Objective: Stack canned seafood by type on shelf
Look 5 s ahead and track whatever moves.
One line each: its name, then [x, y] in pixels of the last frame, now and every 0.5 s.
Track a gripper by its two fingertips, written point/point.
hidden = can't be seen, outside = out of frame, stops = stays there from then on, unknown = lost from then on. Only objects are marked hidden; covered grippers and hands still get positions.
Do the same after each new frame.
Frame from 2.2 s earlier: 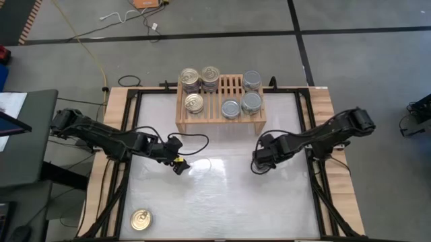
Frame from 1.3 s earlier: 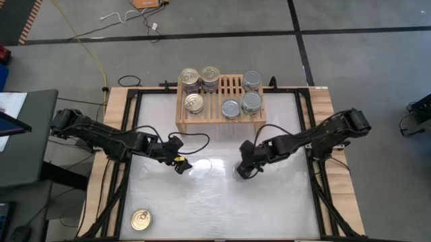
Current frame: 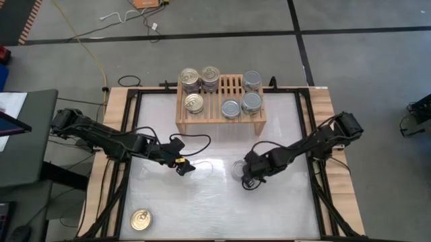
silver seafood can: [240, 171] [229, 175] [226, 176] [220, 178] [202, 179] stops
robot's left gripper: [186, 160]/[195, 168] [186, 160]/[195, 168] [186, 160]/[195, 168] [186, 160]/[195, 168] [186, 161]/[195, 169] [179, 175]/[191, 177] [189, 183]/[201, 181] [190, 179]/[202, 177] [190, 178]/[202, 177] [191, 179]/[202, 178] [192, 185]/[203, 183]
robot's right gripper: [252, 173]/[252, 173] [250, 177]/[251, 177] [234, 187]/[234, 187] [235, 177]/[235, 177] [236, 181]/[236, 181] [237, 181]/[238, 180] [222, 179]/[224, 177] [214, 175]/[219, 170] [208, 179]/[212, 174] [208, 174]/[210, 172] [208, 173]/[209, 172]

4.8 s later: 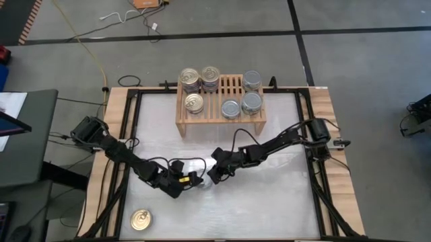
silver seafood can: [204, 179] [205, 181] [205, 182] [205, 181] [206, 180] [205, 180] [204, 179] [216, 150] [226, 118] [230, 105] [232, 104]
robot's left gripper: [192, 182]/[203, 180] [193, 183]/[203, 180] [196, 184]/[204, 182] [200, 190]/[207, 186] [202, 183]/[209, 179] [204, 185]/[208, 183] [203, 182]/[206, 181] [215, 151]/[217, 151] [219, 104]/[222, 103] [231, 109]/[235, 108] [232, 108]/[235, 107]
robot's right gripper: [208, 173]/[209, 172] [209, 172]/[209, 172] [210, 172]/[210, 172] [212, 173]/[213, 172] [212, 175]/[213, 175] [213, 176]/[213, 175] [237, 167]/[238, 166] [256, 170]/[257, 169] [251, 172]/[252, 171] stops

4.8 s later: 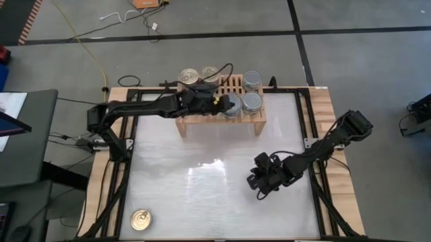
robot's left gripper: [230, 105]/[234, 104] [230, 106]/[234, 105] [230, 107]/[234, 105] [229, 109]/[236, 107] [228, 108]/[236, 109] [228, 109]/[236, 107] [230, 114]/[237, 110] [229, 116]/[236, 112] [227, 118]/[234, 114] [225, 118]/[232, 114] [224, 113]/[231, 109]

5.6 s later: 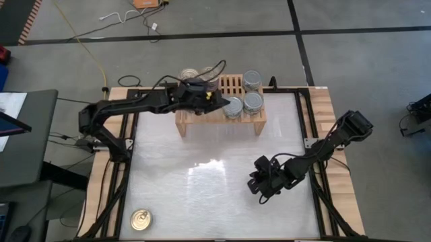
gold pull-tab can: [141, 220] [141, 220] [141, 220] [141, 220] [141, 220] [141, 220] [141, 220] [141, 220] hidden [218, 169] [219, 170]
robot's left gripper: [223, 105]/[229, 102] [192, 113]/[201, 114] [172, 135]/[182, 142] [160, 140]/[170, 149] [154, 145]/[163, 153] [146, 179]/[150, 191] [135, 200]/[138, 212] [137, 206]/[139, 218] [166, 189]/[170, 200] [205, 167]/[213, 173] [204, 171]/[212, 179]
robot's right gripper: [251, 175]/[252, 174] [250, 177]/[251, 176] [246, 176]/[247, 175] [231, 168]/[232, 168] [226, 178]/[227, 177] [222, 191]/[223, 190] [223, 192]/[223, 192] [223, 192]/[223, 192] [227, 200]/[228, 200] [259, 193]/[260, 192] [260, 195]/[261, 195]

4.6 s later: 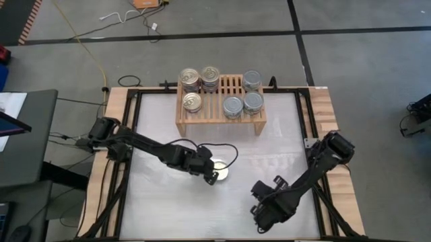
robot's left gripper: [206, 166]/[214, 173] [201, 169]/[208, 177] [194, 155]/[197, 165] [179, 144]/[179, 154] [174, 143]/[174, 153] [172, 146]/[172, 156] [172, 146]/[173, 156] [172, 145]/[173, 156] [172, 145]/[173, 156] [172, 145]/[173, 156] [173, 146]/[174, 152]
robot's right gripper: [262, 192]/[263, 191] [261, 195]/[262, 195] [255, 194]/[256, 194] [248, 189]/[249, 189] [238, 182]/[239, 182] [229, 176]/[231, 175] [225, 169]/[231, 167] [224, 170]/[229, 169] [224, 169]/[228, 168] [225, 168]/[227, 168] [223, 168]/[224, 168]

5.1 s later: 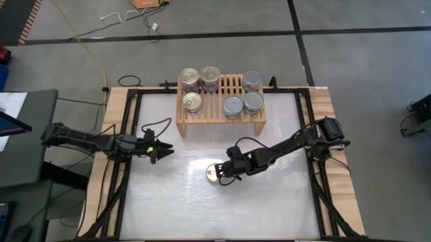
gold pull-tab can: [215, 173] [216, 173] [217, 175] [218, 177] [219, 177] [219, 178] [219, 178] [219, 179] stops
robot's left gripper: [173, 146]/[174, 151] [173, 155]/[175, 158] [185, 171]/[189, 173] [204, 181]/[210, 181] [209, 179]/[215, 179] [210, 179]/[216, 178] [213, 176]/[219, 175] stops
robot's right gripper: [223, 168]/[224, 168] [223, 168]/[224, 168] [224, 170]/[225, 170] [225, 172]/[225, 172] [228, 174]/[229, 174] [230, 174]/[230, 174] [230, 174]/[230, 174] [227, 174]/[228, 174] [227, 175]/[227, 175] [227, 177]/[231, 174] [228, 179]/[234, 176]

